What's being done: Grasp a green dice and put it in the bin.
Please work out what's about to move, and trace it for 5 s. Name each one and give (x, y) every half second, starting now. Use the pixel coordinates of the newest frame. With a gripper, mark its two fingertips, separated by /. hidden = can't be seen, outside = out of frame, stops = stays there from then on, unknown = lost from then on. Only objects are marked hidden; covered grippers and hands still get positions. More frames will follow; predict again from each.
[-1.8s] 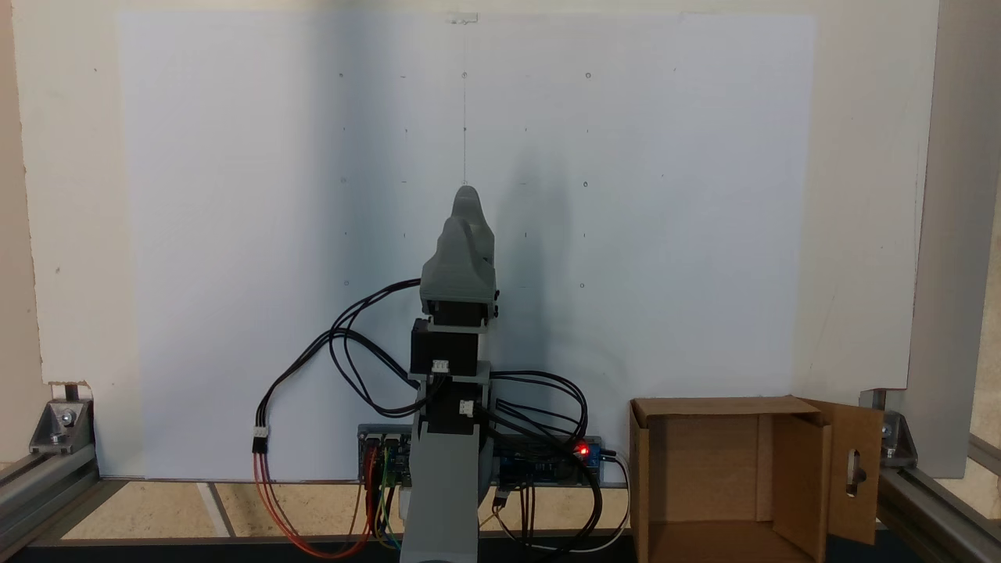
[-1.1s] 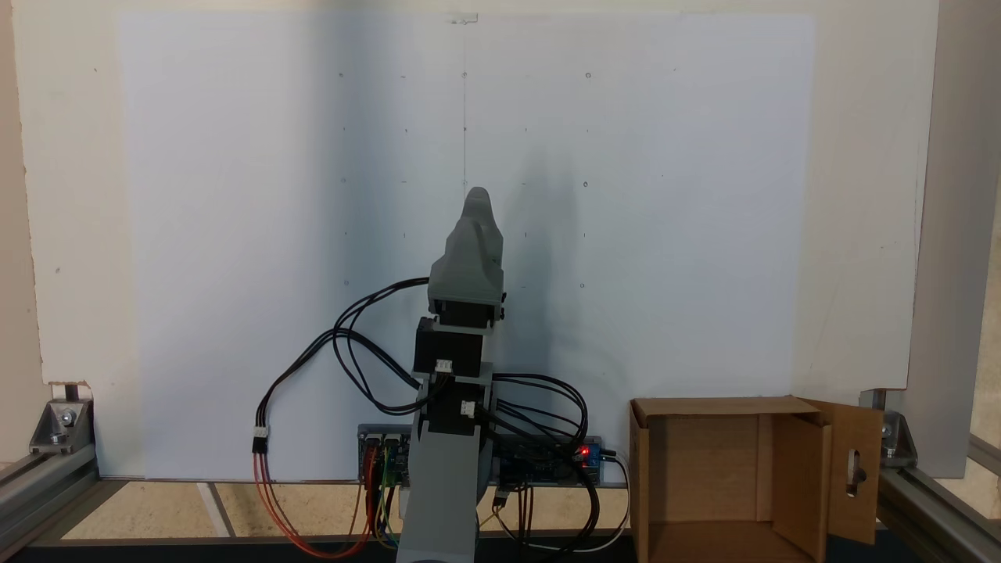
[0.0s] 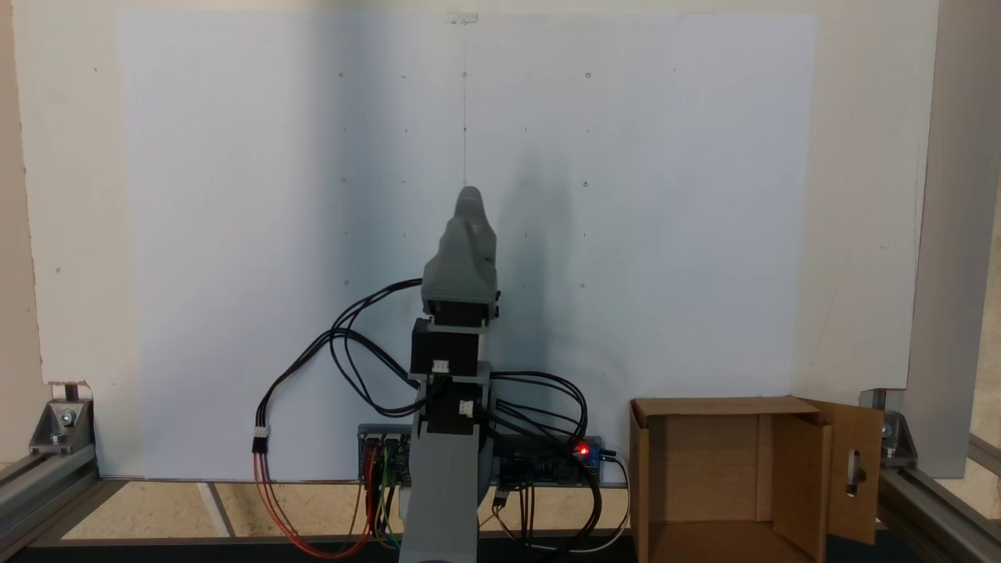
grey robot gripper: (458, 217)/(471, 189) (449, 191)/(458, 192) (457, 149)/(460, 191) (458, 195)/(461, 260) (467, 223)/(466, 295) (471, 248)/(467, 319) (465, 257)/(462, 325) (459, 256)/(458, 322) stops

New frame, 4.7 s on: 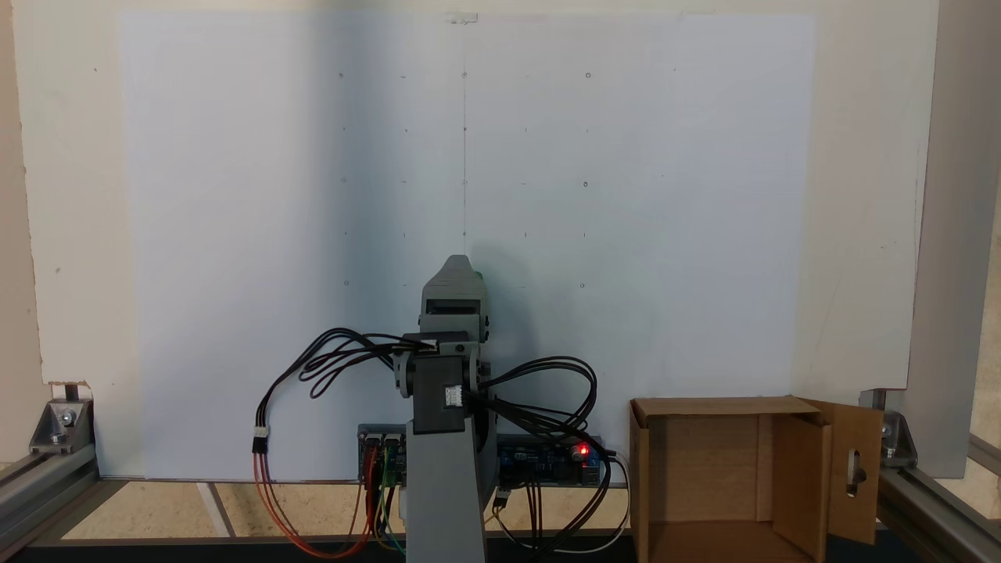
green dice: hidden hidden hidden hidden hidden hidden hidden (640, 339) (697, 424) (745, 462) (755, 466)
grey robot gripper: (458, 257)/(458, 319) (461, 252)/(459, 314) (463, 247)/(461, 308) (464, 249)/(461, 305) (463, 260)/(461, 305) (458, 250)/(456, 291) (521, 261)/(509, 303) (658, 326)/(625, 353) (715, 420)/(677, 430) (767, 467)/(704, 468) (719, 403)/(658, 405)

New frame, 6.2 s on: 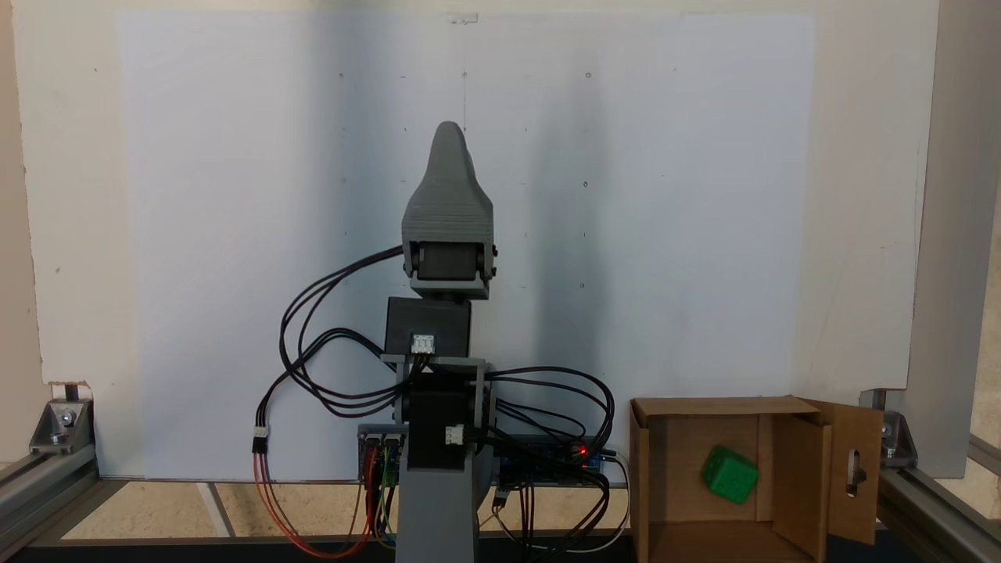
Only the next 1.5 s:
grey robot gripper: (449, 124)/(455, 135) (451, 156)/(459, 152) (452, 188)/(462, 169) (454, 208)/(465, 180)

